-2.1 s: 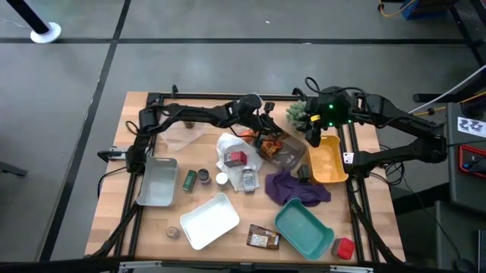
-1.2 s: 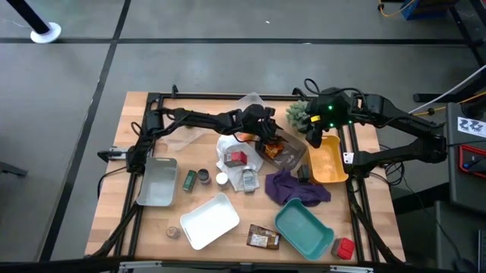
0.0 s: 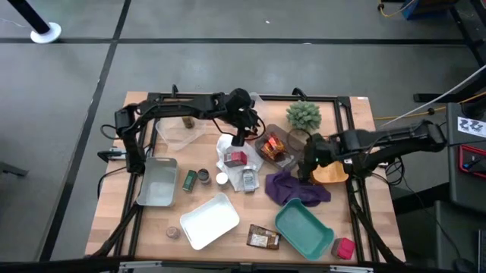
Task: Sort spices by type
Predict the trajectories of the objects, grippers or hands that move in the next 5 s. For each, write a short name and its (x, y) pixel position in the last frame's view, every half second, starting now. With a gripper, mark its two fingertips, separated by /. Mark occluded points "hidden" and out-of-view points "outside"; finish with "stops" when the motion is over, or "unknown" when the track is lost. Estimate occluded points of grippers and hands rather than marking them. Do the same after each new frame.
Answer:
robot's left gripper: (259, 128)/(257, 135) (260, 130)/(258, 137) (260, 130)/(258, 138) (259, 129)/(257, 137) (246, 126)/(244, 134) (231, 120)/(229, 128) (224, 124)/(223, 132) (226, 129)/(225, 137) (227, 136)/(225, 144) (224, 138)/(223, 146) (193, 151)/(195, 158)
robot's right gripper: (304, 165)/(311, 162) (302, 172)/(310, 168) (301, 174)/(308, 171) (301, 175)/(306, 172) (302, 172)/(307, 169) (316, 158)/(322, 154) (329, 151)/(334, 146) (321, 158)/(326, 154) (317, 161)/(323, 157) stops

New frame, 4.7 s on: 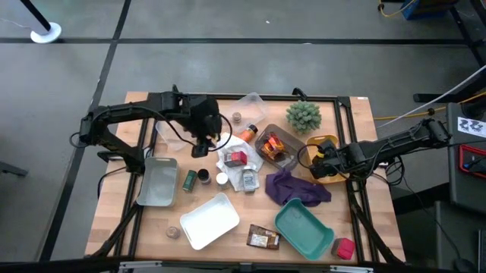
robot's left gripper: (214, 140)/(213, 147) (191, 156)/(193, 163) (188, 162)/(191, 169) (189, 160)/(191, 168) (184, 160)/(187, 167) (183, 172)/(188, 178) (184, 175)/(189, 180) (187, 176)/(193, 180) (188, 175)/(193, 179) (189, 176)/(195, 181) (191, 177)/(194, 180)
robot's right gripper: (318, 163)/(323, 160) (318, 163)/(323, 159) (318, 163)/(323, 160) (317, 162)/(323, 158) (317, 166)/(326, 159) (318, 167)/(327, 160) (314, 161)/(323, 152) stops

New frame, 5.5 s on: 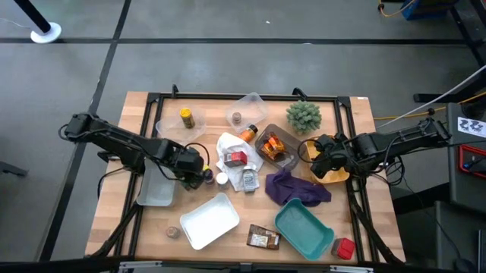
green spice bottle: (190, 180) (200, 173) (214, 165) (241, 152) (249, 148) (254, 149) (258, 148) (262, 148) (295, 146) (314, 144) hidden
robot's left gripper: (191, 175)/(194, 178) (185, 171)/(187, 174) (211, 158)/(212, 162) (239, 146)/(240, 151) (244, 144)/(245, 150) (246, 147)/(247, 153) (247, 148)/(247, 154) (246, 145)/(247, 156) (243, 148)/(244, 159) stops
robot's right gripper: (311, 159)/(319, 150) (296, 162)/(301, 150) (283, 162)/(285, 149) (268, 155)/(267, 142) (256, 154)/(256, 141) (250, 154)/(249, 141) (250, 153)/(250, 146) (262, 148)/(263, 141) (302, 134)/(306, 130) (317, 136)/(321, 133) (312, 141)/(317, 138)

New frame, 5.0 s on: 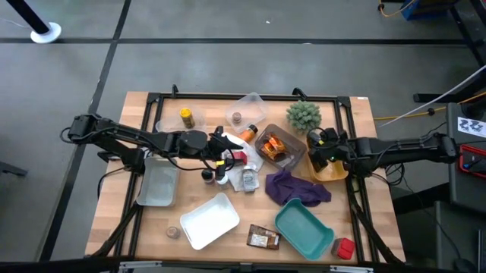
robot's left gripper: (243, 149)/(244, 159) (243, 149)/(244, 159) (243, 149)/(244, 159) (243, 149)/(244, 159) (243, 149)/(244, 159) (241, 145)/(242, 156) (225, 152)/(226, 162) (213, 157)/(215, 167) (207, 158)/(210, 171) (203, 164)/(204, 176) (203, 167)/(205, 180)
robot's right gripper: (312, 141)/(317, 138) (311, 146)/(316, 143) (310, 150)/(315, 146) stops

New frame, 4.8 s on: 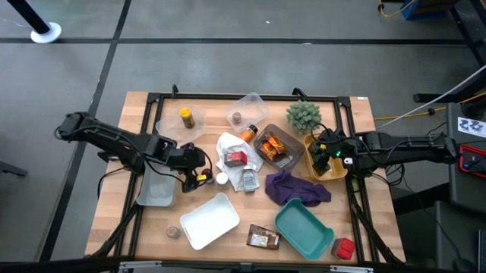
robot's left gripper: (203, 166)/(204, 179) (206, 168)/(207, 181) (210, 170)/(211, 183) (210, 172)/(211, 181) (199, 166)/(201, 176) (175, 158)/(179, 167) (165, 161)/(172, 168) (166, 164)/(174, 170) stops

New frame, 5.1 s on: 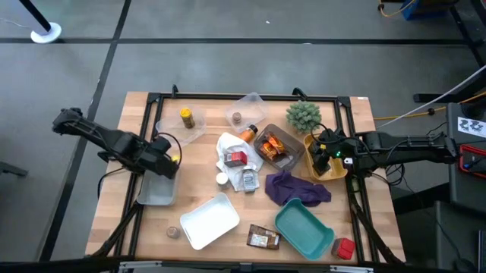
white-capped spice jar: (222, 180) (222, 180) (222, 180) (222, 180) (222, 180) (223, 180) (223, 176) (224, 173) (221, 180) (217, 200) (219, 210)
robot's left gripper: (167, 159)/(177, 166) (179, 155)/(186, 162) (201, 153)/(206, 164) (210, 168)/(214, 180) (217, 173)/(220, 186) (222, 169)/(226, 182) (222, 168)/(226, 179) (223, 169)/(225, 177) (224, 163)/(226, 172) (217, 200)/(216, 210) (221, 204)/(220, 216)

